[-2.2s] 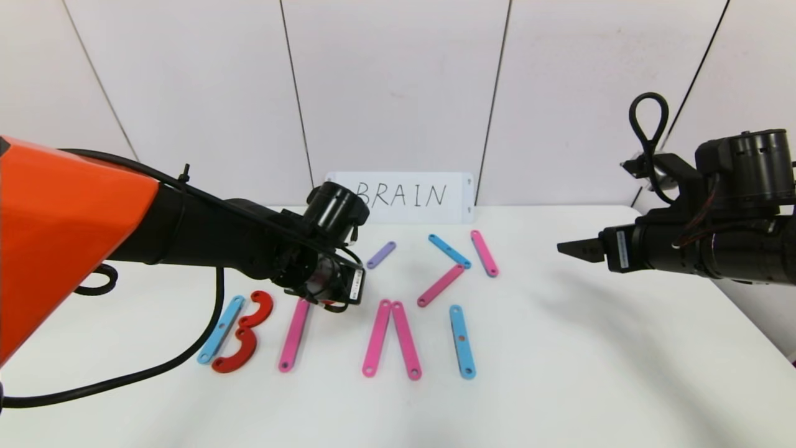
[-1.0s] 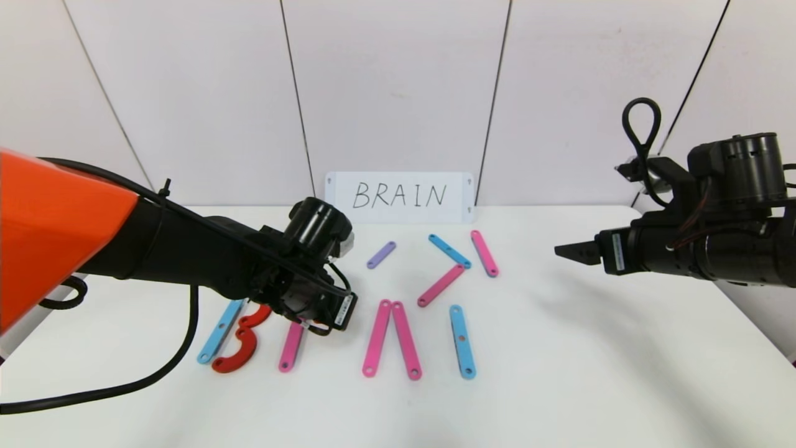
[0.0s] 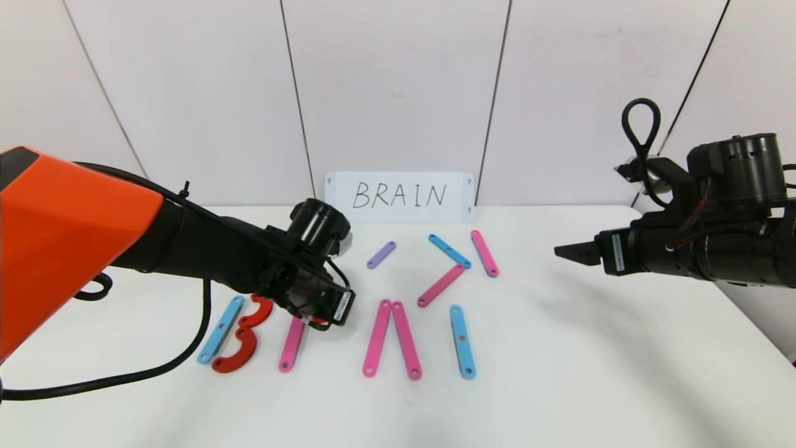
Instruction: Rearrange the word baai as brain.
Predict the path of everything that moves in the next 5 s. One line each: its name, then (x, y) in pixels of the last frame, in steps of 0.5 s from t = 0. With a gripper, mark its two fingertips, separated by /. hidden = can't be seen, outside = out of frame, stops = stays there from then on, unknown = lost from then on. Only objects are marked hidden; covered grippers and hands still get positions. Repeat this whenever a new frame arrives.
short purple strip: (382, 254) (382, 254) (382, 254) (382, 254) (382, 254) hidden hidden hidden hidden hidden (342, 274)
robot's left gripper: (329, 304)/(336, 307) (329, 304)/(336, 306) (326, 300)/(341, 307) (315, 287)/(361, 305) (328, 257)/(375, 275) (349, 237)/(393, 252) (356, 241)/(397, 255) (366, 246)/(391, 255) (376, 250)/(381, 252) (361, 245)/(367, 246) (338, 268)/(345, 268)

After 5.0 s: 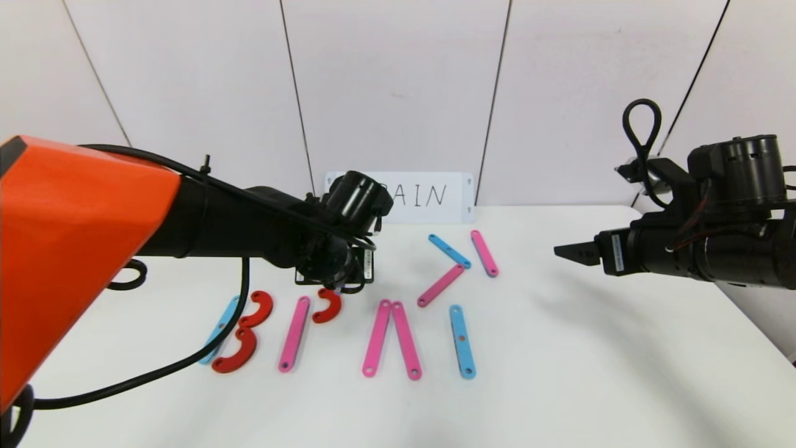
short purple strip: (342, 274) hidden hidden hidden hidden hidden hidden (307, 363) stops
robot's left gripper: (338, 268)/(345, 268) (320, 300)/(328, 298) (318, 320)/(327, 317) (317, 329)/(326, 327) (317, 336)/(326, 333) (314, 343)/(323, 339) (316, 346)/(325, 342) (305, 349)/(332, 338) (290, 354)/(350, 332) (293, 354)/(353, 331) (298, 352)/(358, 327)

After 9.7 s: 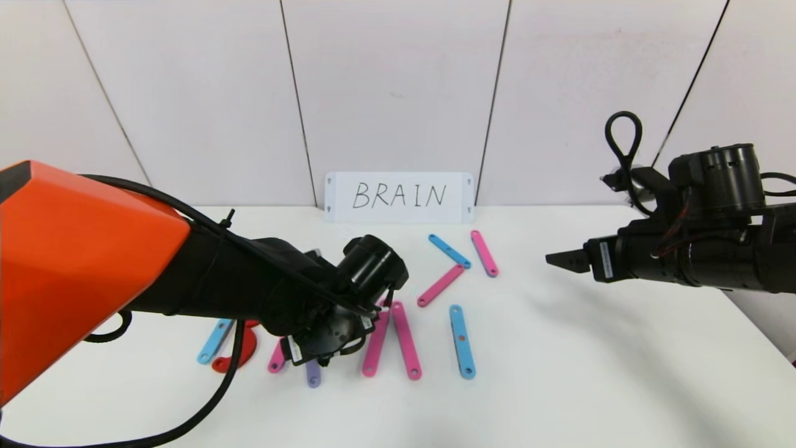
robot's left gripper: (303, 341)/(361, 317) (286, 320)/(347, 300) (274, 318)/(335, 306) (268, 335)/(328, 323) (273, 344)/(333, 332) (277, 345)/(336, 333) (262, 332)/(322, 323) (251, 321)/(311, 318) stops

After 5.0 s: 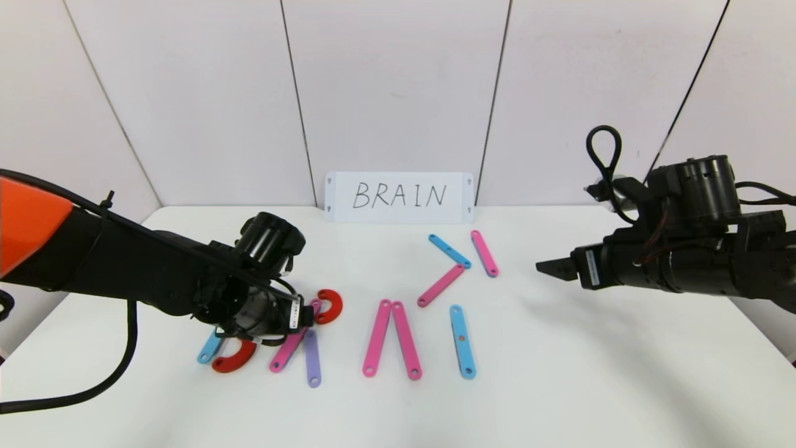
robot's left gripper: (247, 324)/(307, 322) (243, 320)/(302, 317) (239, 316)/(298, 312) (229, 311)/(290, 305) (206, 294)/(267, 284) (193, 284)/(251, 271) stops
robot's right gripper: (545, 264)/(597, 254) (544, 265)/(596, 255) (544, 265)/(596, 255) (523, 266)/(575, 253) (471, 267)/(524, 254) (430, 273)/(483, 267) (417, 285)/(469, 282) (415, 282)/(465, 281) (426, 282)/(456, 281) (434, 279)/(441, 279) (434, 270)/(441, 270)

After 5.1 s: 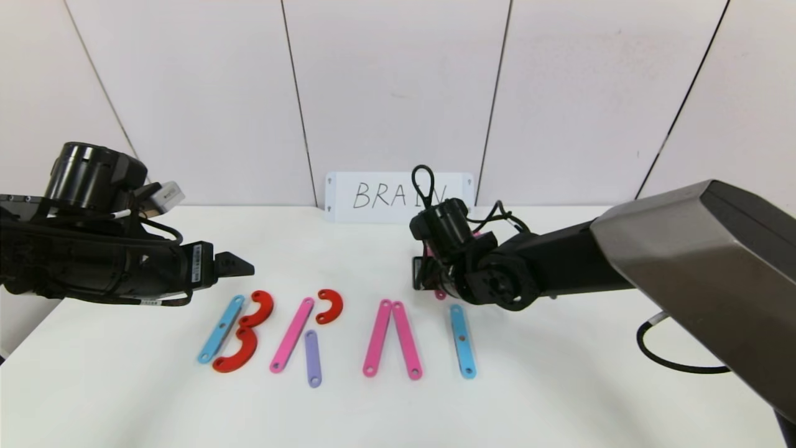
dark pink strip: (434, 270) (478, 257) (512, 291) (516, 314) (512, 321) (516, 324) stops
robot's right gripper: (435, 266)/(442, 266) (477, 244)/(485, 245) (513, 287)/(521, 288) (513, 309)/(522, 309) (511, 316)/(521, 316) (493, 316)/(537, 317) (486, 311)/(544, 317) (478, 311)/(536, 320) (473, 314)/(530, 324) (471, 305)/(528, 313) (461, 259)/(511, 254)

